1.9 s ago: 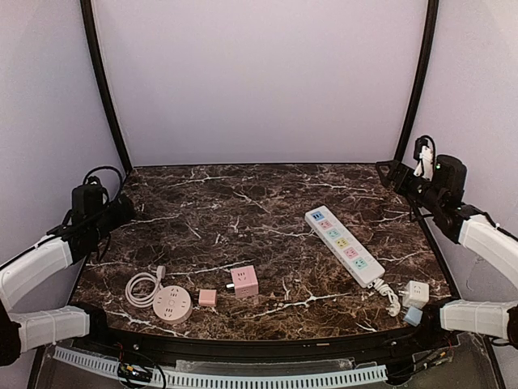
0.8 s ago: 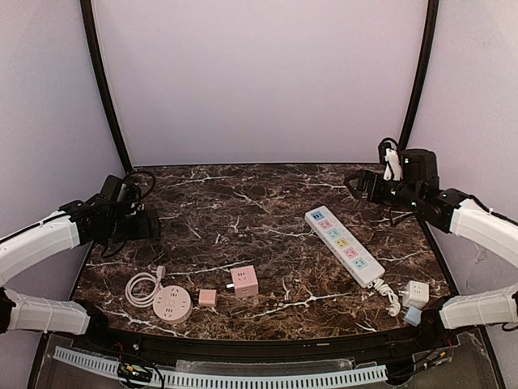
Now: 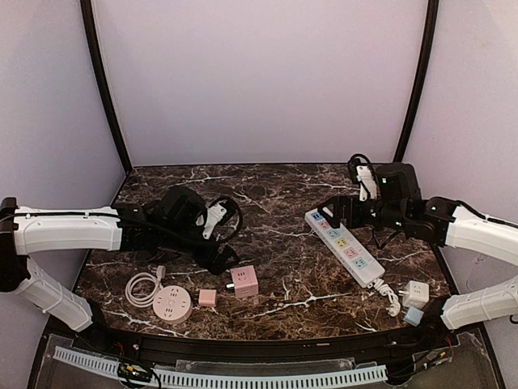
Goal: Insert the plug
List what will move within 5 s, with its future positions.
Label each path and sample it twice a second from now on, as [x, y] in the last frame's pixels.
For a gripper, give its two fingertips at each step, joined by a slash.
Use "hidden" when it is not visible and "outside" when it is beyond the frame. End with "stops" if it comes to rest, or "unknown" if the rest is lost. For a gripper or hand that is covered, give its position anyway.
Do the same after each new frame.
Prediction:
white power strip with coloured sockets: [344, 246] [344, 246] [344, 246] [344, 246] [344, 246] [339, 243] [300, 244] [294, 260] [291, 268] stops
pink cube plug adapter: [244, 281] [244, 281] [244, 281] [245, 280] [245, 279] [244, 277] [241, 275] [242, 276] [244, 275] [248, 266] [248, 257]
robot's left gripper: [215, 241]/[238, 261] [235, 260]/[251, 287] [238, 262]/[253, 291] [239, 270]/[248, 289] [240, 270]/[247, 289] [238, 269]/[246, 288] [237, 266]/[245, 285] [237, 267]/[245, 287] [239, 267]/[245, 288] [243, 255]/[245, 276] [244, 244]/[245, 266]
robot's right gripper: [319, 208]/[346, 206] [322, 209]/[351, 207] [320, 218]/[349, 215] [320, 234]/[350, 228] [326, 237]/[353, 230] [323, 238]/[344, 231] [283, 247]/[298, 232] [274, 269]/[284, 249] [277, 267]/[289, 242] [281, 266]/[288, 232] [267, 260]/[272, 224]

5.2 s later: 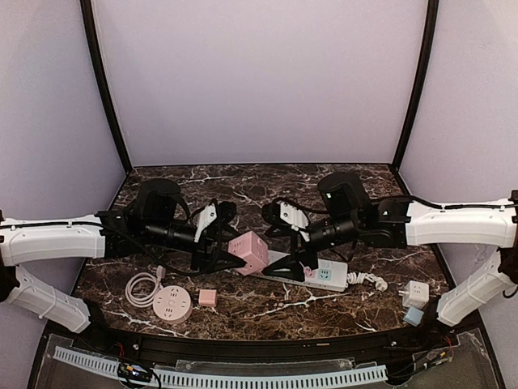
pink cube plug adapter: [248, 253] [249, 255] [248, 258] [251, 253] [265, 243] [280, 246] [284, 248] [283, 248] [281, 255] [277, 256] [276, 257]
robot's left gripper: [243, 240]/[244, 263] [244, 242]/[244, 265] [244, 244]/[244, 267] [236, 227]/[241, 264] [212, 215]/[228, 247] [185, 206]/[214, 225] [161, 207]/[193, 218] stops
robot's right gripper: [264, 272]/[266, 236] [253, 273]/[254, 244] [251, 268]/[252, 247] [253, 267]/[255, 247] [265, 249]/[271, 231] [278, 253]/[286, 236] [282, 252]/[290, 236] [280, 254]/[289, 238] [278, 261]/[286, 245] [274, 262]/[281, 245] [274, 262]/[281, 246]

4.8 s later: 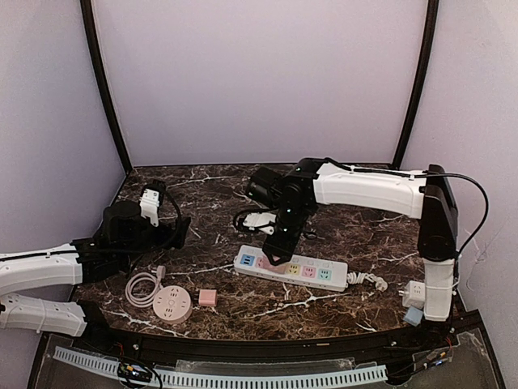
white power strip with coloured sockets: [291, 268] [291, 268] [291, 268] [291, 268] [291, 268] [291, 268] [291, 267] [291, 267] [279, 260] [273, 258] [273, 258]
pink cube plug adapter: [276, 257] [276, 257] [277, 258] [277, 259] [277, 259] [277, 259] [277, 259] [278, 259] [266, 252] [260, 249] [260, 249]
robot's right gripper: [274, 263]/[281, 246] [274, 262]/[282, 246] [276, 263]/[283, 247] [276, 263]/[283, 247] [276, 264]/[282, 247] [275, 264]/[281, 247] [276, 263]/[282, 248] [276, 263]/[282, 248] [264, 259]/[268, 242] [256, 260]/[262, 239] [263, 242]/[281, 213]

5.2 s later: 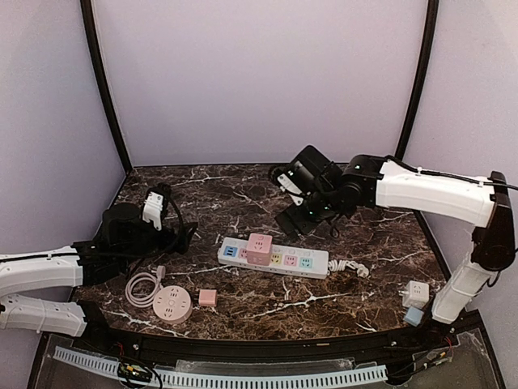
white cube plug adapter: [415, 294] [415, 294] [415, 294] [415, 294] [407, 293] [398, 292] [395, 293] [392, 292] [376, 290] [351, 286] [328, 275]
robot's left gripper: [167, 212]/[196, 224] [174, 215]/[201, 228] [186, 223]/[211, 239] [191, 223]/[215, 239] [192, 224]/[215, 241] [192, 226]/[216, 242] [192, 226]/[216, 242] [192, 226]/[216, 242] [192, 226]/[216, 243] [195, 226]/[219, 243] [207, 229]/[227, 247]
robot's right gripper: [282, 227]/[311, 205] [357, 230]/[393, 239] [401, 255]/[429, 274] [409, 265]/[431, 289] [400, 266]/[422, 289] [385, 261]/[409, 281] [396, 264]/[424, 280] [381, 278]/[407, 292] [368, 283]/[386, 291] [337, 277]/[356, 279] [312, 269]/[330, 271]

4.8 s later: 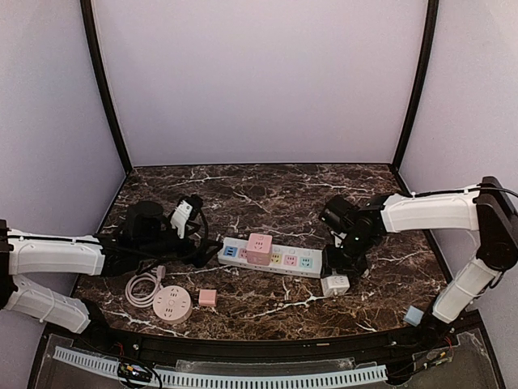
white cube plug adapter: [335, 283] [313, 260] [302, 229] [290, 215] [283, 209] [281, 203] [277, 202] [262, 228] [256, 235] stops
robot's left gripper: [200, 228]/[222, 245] [217, 226]/[233, 244] [234, 217]/[251, 229] [258, 208]/[279, 218] [267, 210]/[288, 222] [272, 210]/[289, 219] [273, 207]/[284, 214] [259, 229]/[269, 243] [252, 231]/[262, 250] stops
robot's right gripper: [323, 276]/[341, 277] [301, 251]/[316, 253] [293, 217]/[308, 223] [282, 203]/[296, 210] [277, 197]/[291, 205] [274, 191]/[288, 199] [271, 192]/[285, 200] [264, 191]/[292, 196] [259, 209]/[285, 205] [248, 225]/[276, 221] [240, 231]/[264, 228]

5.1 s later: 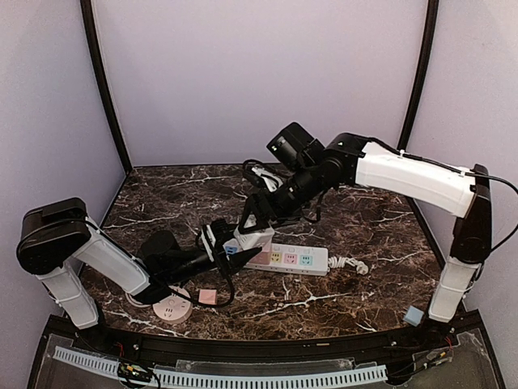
white cube plug adapter: [254, 234] [255, 235] [256, 236] [277, 231] [291, 244] [296, 247] [294, 249] stops
robot's left gripper: [250, 228]/[260, 248] [250, 228]/[260, 248] [249, 228]/[261, 250] [237, 221]/[254, 256] [224, 214]/[247, 238] [208, 220]/[233, 232] [199, 220]/[225, 231] stops
robot's right gripper: [240, 230]/[261, 228] [241, 235]/[262, 232] [246, 236]/[262, 234] [269, 233]/[284, 222] [287, 243]/[296, 227] [290, 255]/[295, 238] [289, 259]/[293, 242] stops

